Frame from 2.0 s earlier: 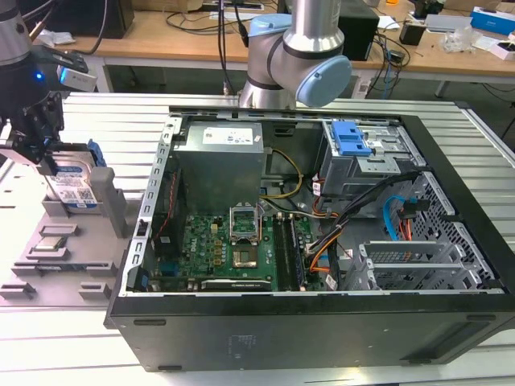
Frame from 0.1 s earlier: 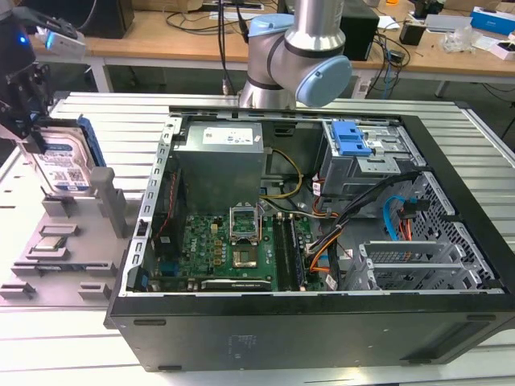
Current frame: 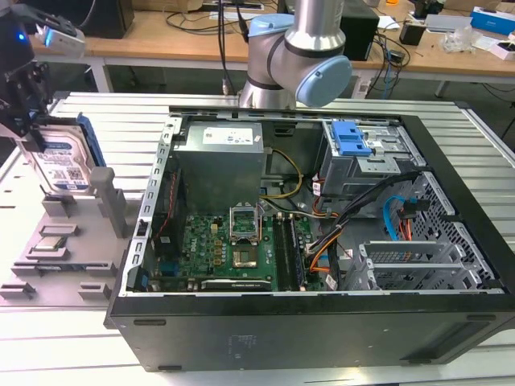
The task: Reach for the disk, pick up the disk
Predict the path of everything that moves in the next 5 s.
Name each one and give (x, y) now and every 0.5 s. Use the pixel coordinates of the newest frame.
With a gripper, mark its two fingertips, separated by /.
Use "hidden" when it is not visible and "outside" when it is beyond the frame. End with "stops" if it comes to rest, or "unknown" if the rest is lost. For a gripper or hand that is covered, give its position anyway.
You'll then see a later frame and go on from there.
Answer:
hard disk in blue caddy: (65, 159) (63, 155) (61, 151) (59, 146) (57, 142) (54, 137) (52, 131) (49, 124) (46, 117) (43, 109) (38, 98)
black two-finger gripper: (35, 150)/(39, 141) (32, 146)/(37, 137) (29, 142)/(34, 132) (27, 137)/(32, 127) (25, 133)/(30, 123) (21, 127)/(27, 117) (17, 119)/(23, 109) (13, 111)/(19, 102) (9, 103)/(15, 94) (5, 96)/(11, 87) (1, 83)/(6, 75)

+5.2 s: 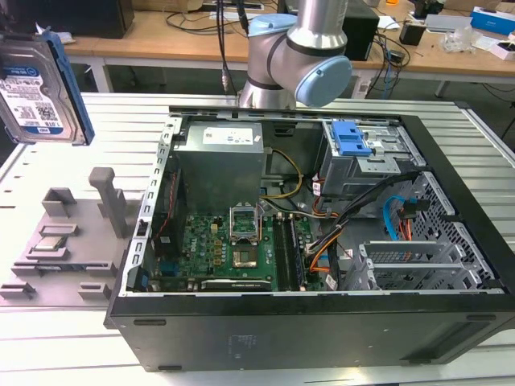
hard disk in blue caddy: (36, 93) (32, 83) (26, 71) (22, 62) (17, 52) (13, 43) (11, 40) (17, 38) (35, 38) (53, 39) (70, 39)
black two-finger gripper: (0, 78)/(3, 70) outside outside outside outside outside outside outside outside (7, 18)/(16, 11) (29, 19)/(38, 12)

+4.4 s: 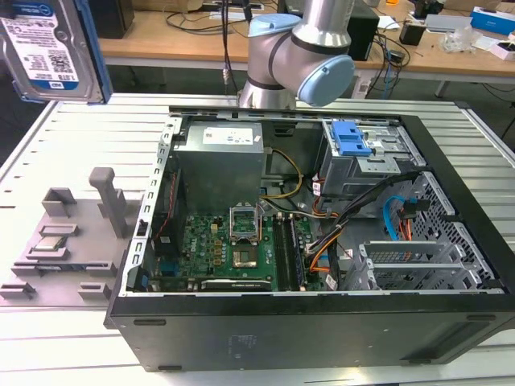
hard disk in blue caddy: (49, 39) (67, 39) (85, 40) (104, 40) (132, 41) (155, 41) (179, 42) (210, 43) (234, 43) (255, 43) (274, 44)
black two-finger gripper: (2, 18)/(12, 11) (25, 19)/(34, 12) (47, 20)/(55, 13) (70, 21)/(77, 14) (101, 22)/(107, 15) (127, 23)/(132, 16) (154, 23)/(157, 16) (187, 24)/(189, 17) (213, 25)/(215, 18) (236, 26)/(237, 19) (256, 27)/(256, 20)

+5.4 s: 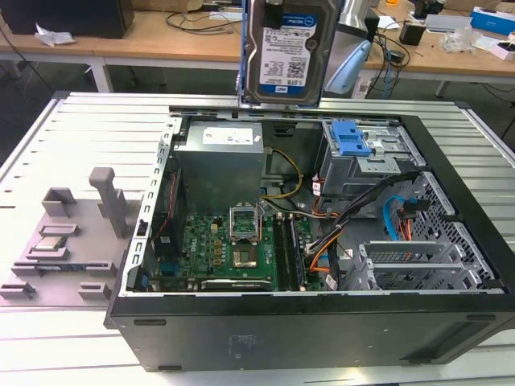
hard disk in blue caddy: (288, 44) (295, 44) (299, 45) (299, 46) (300, 48) (301, 51) (302, 53) (303, 55) (305, 58) (306, 61) (307, 64)
black two-finger gripper: (272, 27)/(271, 20) (279, 28)/(278, 21) (283, 29)/(282, 21) (283, 30)/(282, 22) (284, 32)/(283, 24) (284, 35)/(284, 27) (285, 37)/(284, 29) (286, 39)/(285, 31) (287, 43)/(286, 34) (288, 46)/(287, 37) (289, 50)/(288, 40)

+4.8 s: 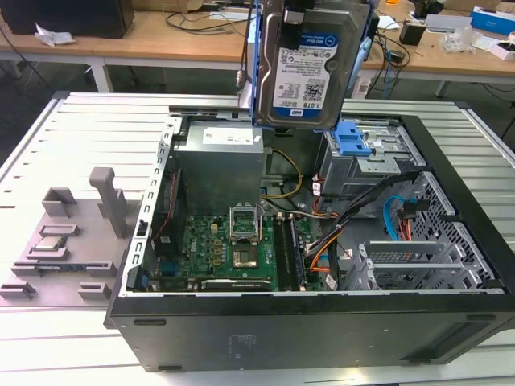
hard disk in blue caddy: (307, 63) (308, 67) (310, 71) (311, 74) (312, 78) (314, 82) (317, 87) (319, 94) (321, 100) (323, 105) (327, 116)
black two-finger gripper: (289, 48)/(287, 39) (290, 52)/(288, 43) (291, 56)/(289, 46) (292, 60)/(290, 50) (293, 64)/(292, 53) (295, 68)/(293, 57) (296, 74)/(294, 62) (298, 81)/(296, 69) (300, 87)/(297, 75) (302, 93)/(299, 80) (305, 104)/(302, 90)

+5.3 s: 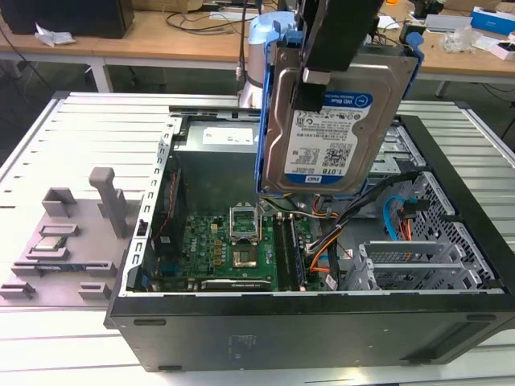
hard disk in blue caddy: (329, 122) (333, 136) (336, 150) (340, 162) (349, 168) (362, 169) (376, 169) (393, 169) (410, 169) (426, 169) (442, 169)
black two-finger gripper: (307, 111)/(303, 96) (309, 126)/(306, 111) (312, 141)/(309, 125) (314, 154)/(311, 137) (324, 162)/(320, 144) (338, 162)/(333, 145) (354, 162)/(348, 145) (373, 162)/(367, 145) (393, 162)/(385, 145) (410, 163)/(402, 145) (427, 163)/(418, 145)

